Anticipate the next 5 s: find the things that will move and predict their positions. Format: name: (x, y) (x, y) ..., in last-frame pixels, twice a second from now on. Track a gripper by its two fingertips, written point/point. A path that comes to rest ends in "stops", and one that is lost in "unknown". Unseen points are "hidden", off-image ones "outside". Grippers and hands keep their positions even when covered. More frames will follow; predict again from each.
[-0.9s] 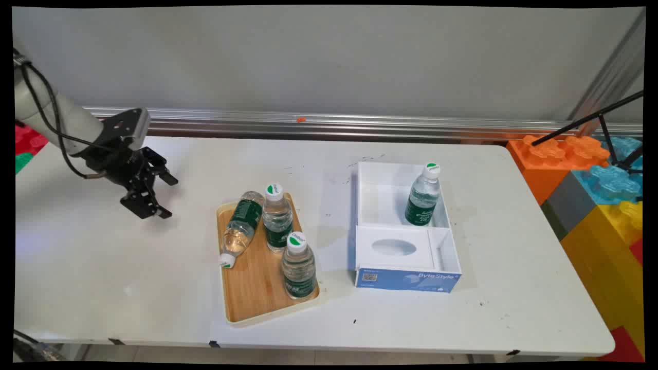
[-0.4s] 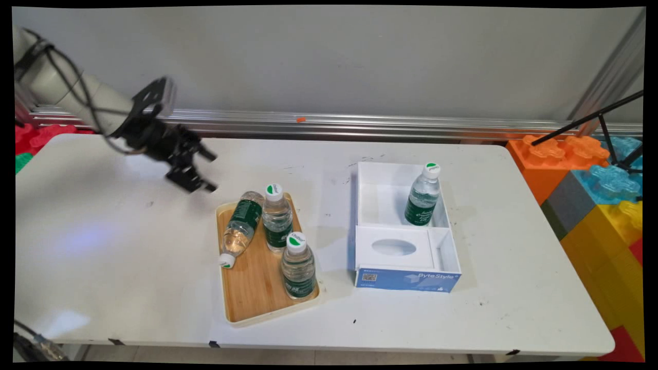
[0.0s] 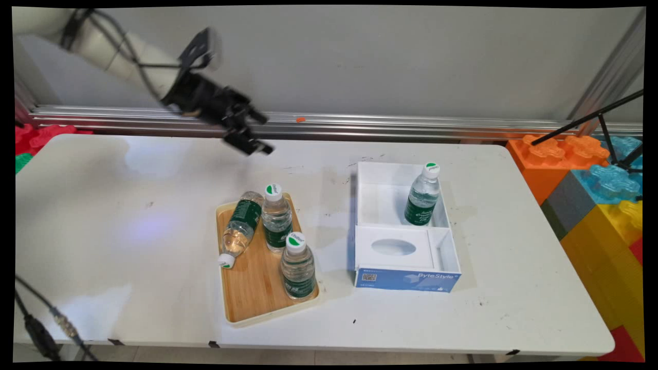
water bottle with green label: (423, 196) (423, 196) (423, 196) (423, 196) (422, 196) (422, 196) (423, 189) (414, 159) (405, 128) (375, 119) (304, 152)
robot gripper: (270, 151)/(266, 120) (348, 124)/(335, 95) (389, 152)/(379, 128) (423, 182)/(415, 162) (434, 201)/(430, 180) (438, 208)/(434, 186) (431, 201)/(429, 183) (423, 171)/(421, 153) (415, 140)/(413, 122) (385, 131)/(383, 111) (310, 165)/(309, 137)

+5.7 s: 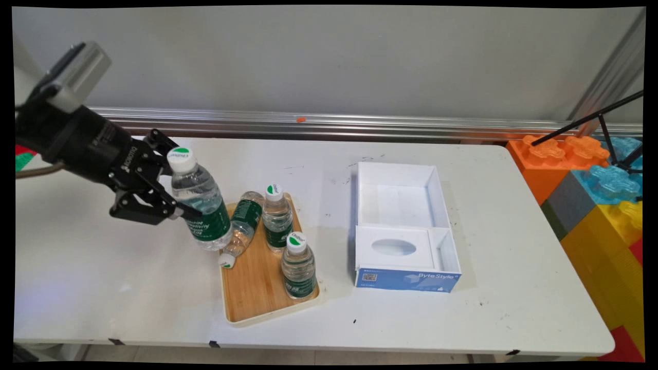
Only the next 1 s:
water bottle with green label: (199, 201) (218, 225) (237, 249)
robot gripper: (199, 215)/(200, 176) (217, 239)/(220, 200) (234, 264)/(240, 225)

